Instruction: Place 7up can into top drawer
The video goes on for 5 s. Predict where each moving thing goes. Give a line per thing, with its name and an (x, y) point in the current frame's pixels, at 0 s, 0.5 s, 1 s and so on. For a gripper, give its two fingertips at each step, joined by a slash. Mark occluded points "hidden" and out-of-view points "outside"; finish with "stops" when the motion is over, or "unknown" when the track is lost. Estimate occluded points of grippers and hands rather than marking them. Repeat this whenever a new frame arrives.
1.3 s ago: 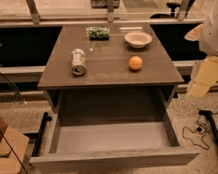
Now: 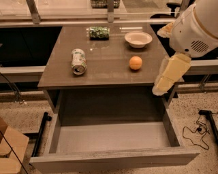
white and green 7up can: (79, 62) (79, 62) (79, 62) (79, 62) (79, 62) (79, 62) (79, 62) (78, 61) (78, 62) (79, 61) (86, 60)
robot gripper: (156, 93)/(158, 33) (137, 88)/(142, 34) (119, 83)/(126, 36) (98, 80)/(106, 39) (85, 79)/(94, 42) (76, 78)/(84, 44) (74, 76)/(82, 47) (72, 75)/(79, 48) (74, 74)/(77, 50) (77, 73)/(79, 50) (84, 75)/(85, 49)

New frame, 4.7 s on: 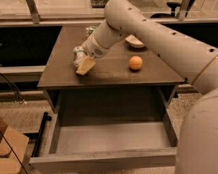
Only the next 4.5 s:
white and green 7up can: (81, 59) (88, 61) (103, 73) (116, 93) (121, 107) (120, 114) (120, 121) (119, 126) (117, 129) (116, 132)
robot gripper: (79, 72)/(80, 49) (87, 76)/(88, 49) (102, 91)/(103, 58) (115, 112)/(116, 76) (120, 125)/(122, 90) (118, 131)/(122, 98) (117, 137)/(121, 107) (115, 141)/(120, 113) (113, 142)/(119, 117) (113, 146)/(119, 118)

